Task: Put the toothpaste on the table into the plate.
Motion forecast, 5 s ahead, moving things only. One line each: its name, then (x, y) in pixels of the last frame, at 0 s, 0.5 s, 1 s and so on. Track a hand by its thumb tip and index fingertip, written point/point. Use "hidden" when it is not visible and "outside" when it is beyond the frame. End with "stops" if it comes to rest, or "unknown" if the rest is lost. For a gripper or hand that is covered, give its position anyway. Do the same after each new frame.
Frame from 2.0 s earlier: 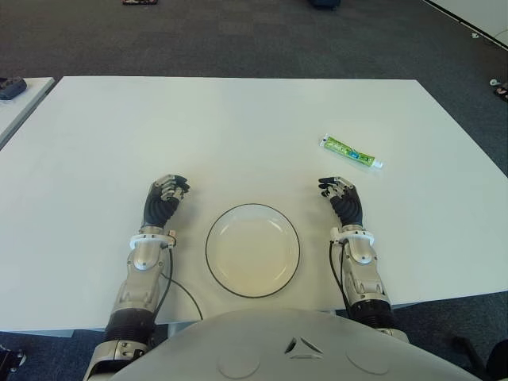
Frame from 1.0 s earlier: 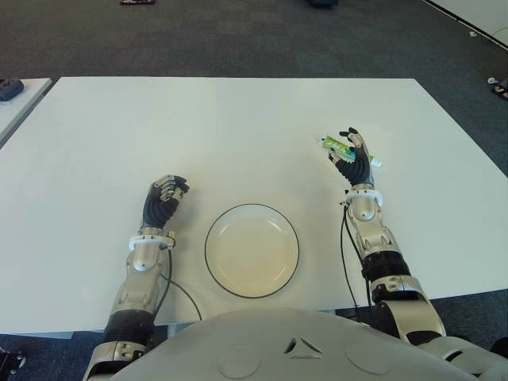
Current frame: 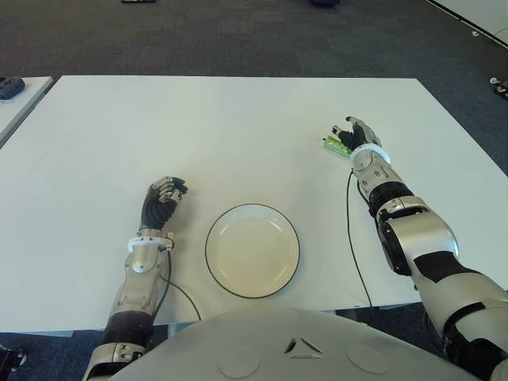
green toothpaste tube: (351, 152) (351, 152) (351, 152) (352, 153) (355, 158) (354, 160) (353, 160) (351, 161) (351, 162) (353, 162) (348, 155)
left robot hand: (178, 192)/(187, 189) (176, 194)/(185, 190) (172, 195)/(181, 190) (170, 197)/(179, 192) (166, 200)/(175, 194) stops
right robot hand: (334, 127)/(348, 118) (341, 137)/(352, 127) (348, 148)/(358, 137) (345, 159)/(356, 149) (349, 169)/(360, 156) (349, 171)/(359, 158) (350, 172)/(358, 157) (353, 174)/(354, 156) (355, 171)/(352, 155) (356, 166)/(353, 153) (352, 159)/(350, 146)

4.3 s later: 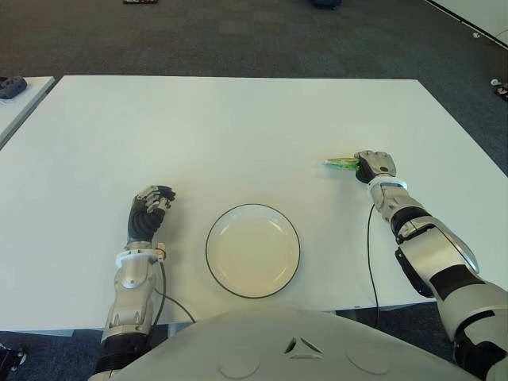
green toothpaste tube: (355, 164) (350, 157) (345, 151) (341, 144) (319, 135) (297, 136) (273, 171) (249, 206) (238, 233) (240, 236) (241, 244)
right robot hand: (358, 168)/(355, 156) (354, 161)/(351, 149) (350, 155)/(347, 142) (346, 148)/(344, 136) (325, 141)/(323, 127) (304, 143)/(300, 126) (282, 173)/(273, 160) (259, 203)/(247, 193) (250, 226)/(235, 218) (252, 232)/(230, 222) (254, 245)/(227, 216)

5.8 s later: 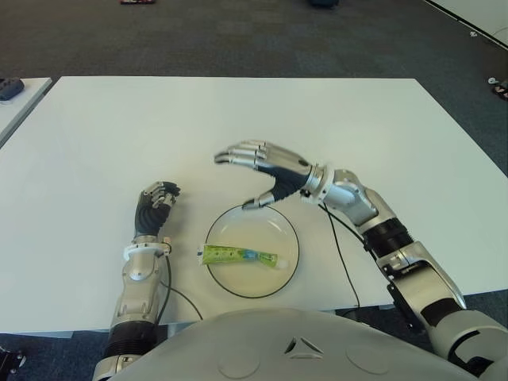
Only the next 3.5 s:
right robot hand: (244, 206)/(215, 160) (259, 162)/(234, 85) (293, 148)/(308, 82) (310, 152)/(344, 98) (302, 178)/(331, 145) (311, 185)/(334, 160) (324, 186)/(334, 166) (323, 188)/(325, 167)

